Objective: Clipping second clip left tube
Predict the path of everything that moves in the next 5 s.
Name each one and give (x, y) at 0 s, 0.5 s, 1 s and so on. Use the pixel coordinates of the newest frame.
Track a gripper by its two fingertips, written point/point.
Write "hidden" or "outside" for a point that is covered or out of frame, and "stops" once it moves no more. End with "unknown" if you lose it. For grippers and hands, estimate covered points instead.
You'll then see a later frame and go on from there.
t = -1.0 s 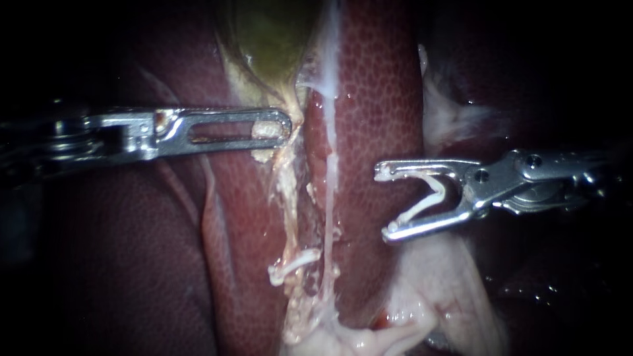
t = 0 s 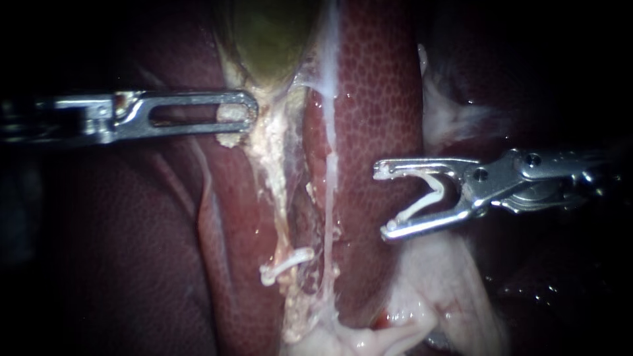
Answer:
white surgical clip: (411, 197) (410, 197) (399, 199) (357, 214) (314, 230) (279, 246) (271, 257) (263, 267) (258, 272) stops
yellowish duct tissue: (274, 186) (250, 180) stops
left gripper: (257, 108)/(254, 114) (222, 95)/(219, 102) (219, 97)/(216, 103) (220, 98)/(217, 104) (221, 99)/(218, 105) (222, 100)/(219, 106) (224, 100)/(221, 106) stops
right gripper: (374, 166)/(382, 235) (373, 166)/(381, 235) (362, 168)/(369, 237) (324, 184)/(328, 251) (285, 201)/(288, 266) (253, 217)/(253, 281) (243, 232)/(245, 291) (233, 247)/(237, 299) (224, 263)/(228, 295) (223, 272)/(225, 281) (225, 270)/(226, 280)

